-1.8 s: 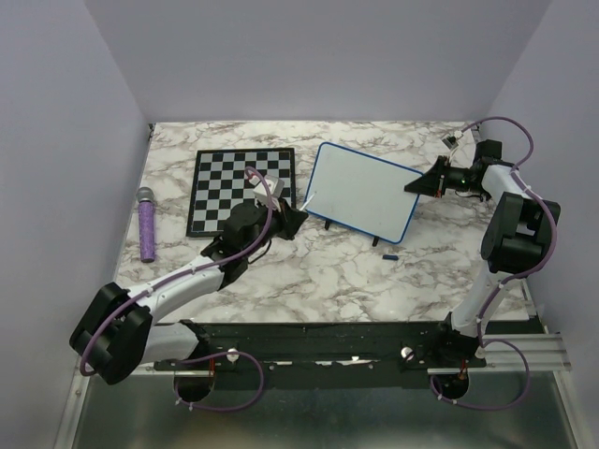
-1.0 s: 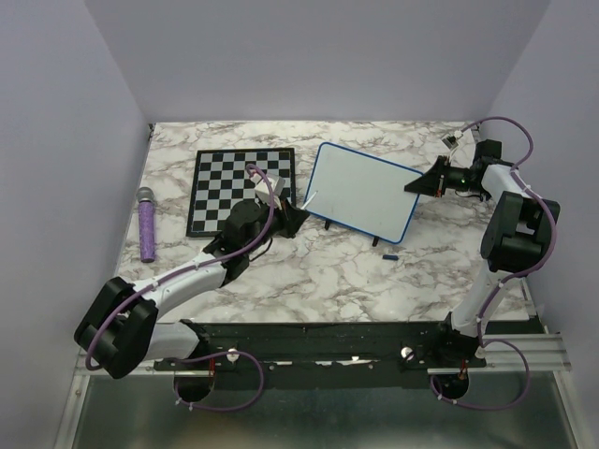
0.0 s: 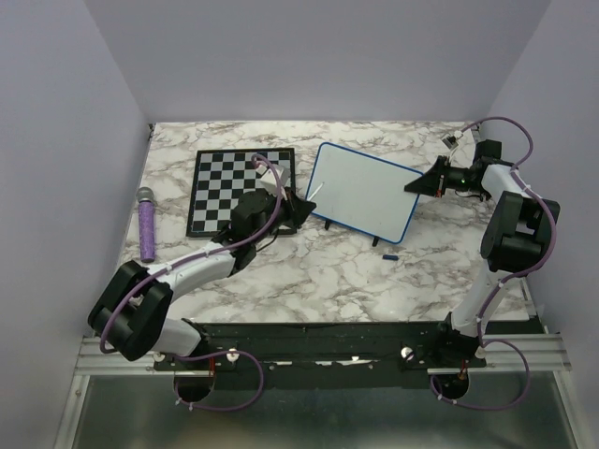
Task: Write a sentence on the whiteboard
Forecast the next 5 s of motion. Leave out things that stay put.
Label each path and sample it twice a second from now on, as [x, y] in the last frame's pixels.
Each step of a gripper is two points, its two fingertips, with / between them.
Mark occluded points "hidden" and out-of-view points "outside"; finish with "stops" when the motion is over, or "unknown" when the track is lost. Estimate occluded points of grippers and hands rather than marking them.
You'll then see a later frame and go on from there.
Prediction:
white marker pen: [312, 195] [320, 179] [318, 174] [319, 174] [321, 173] [322, 174] [322, 174] [325, 176] [327, 179] [325, 179] [320, 175]
robot's left gripper: [314, 202]/[314, 202] [321, 185]/[322, 185] [320, 180]/[321, 180] [320, 180]/[321, 180] [322, 180]/[323, 180] [322, 180]/[323, 180] [323, 181]/[324, 181] [326, 183]/[327, 183] [329, 184]/[330, 184] [326, 186]/[326, 186] [321, 181]/[322, 181]

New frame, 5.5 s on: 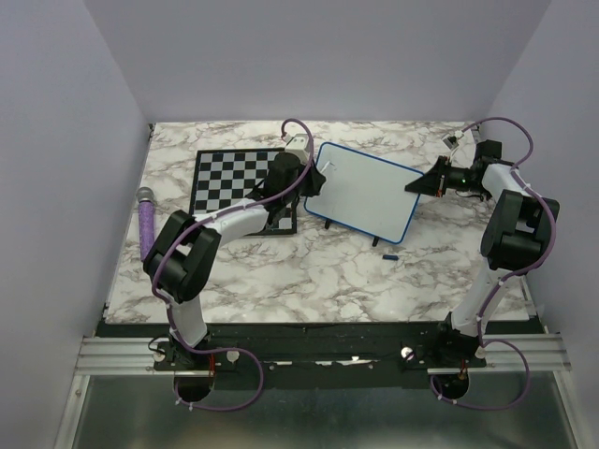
white marker pen: [321, 172] [322, 172] [322, 175] [320, 183] [318, 188] [318, 181] [320, 181] [321, 181] [323, 181] stops
robot's left gripper: [322, 177]/[323, 177] [323, 178]/[324, 178] [322, 182]/[322, 182] [320, 192]/[320, 192] [318, 196]/[319, 196] [320, 187]/[321, 187] [322, 188]/[323, 188] [322, 188]/[323, 188] [324, 188]/[324, 188] stops

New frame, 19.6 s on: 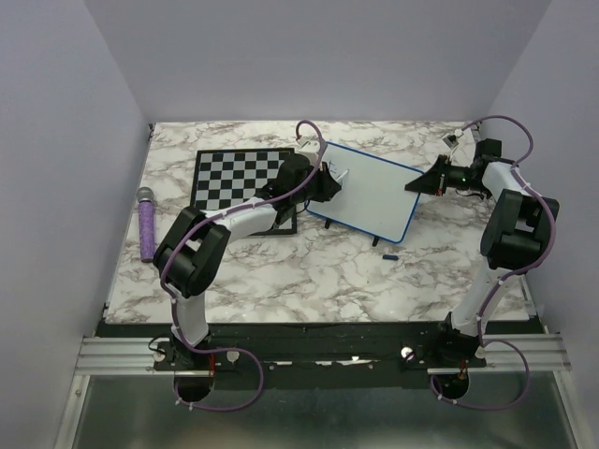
white marker pen: [338, 180] [336, 181] [335, 181] [334, 185] [336, 184] [338, 185] [337, 192] [336, 194] [338, 191] [339, 189] [340, 185]
robot's left gripper: [339, 186]/[339, 186] [337, 189]/[337, 189] [335, 189]/[336, 189] [335, 193]/[336, 193] [337, 191]/[338, 191] [338, 190]/[339, 190] [335, 199]/[336, 199] [334, 202]/[335, 202] [338, 198]/[339, 198] [340, 194]/[340, 194] [339, 192]/[340, 193]

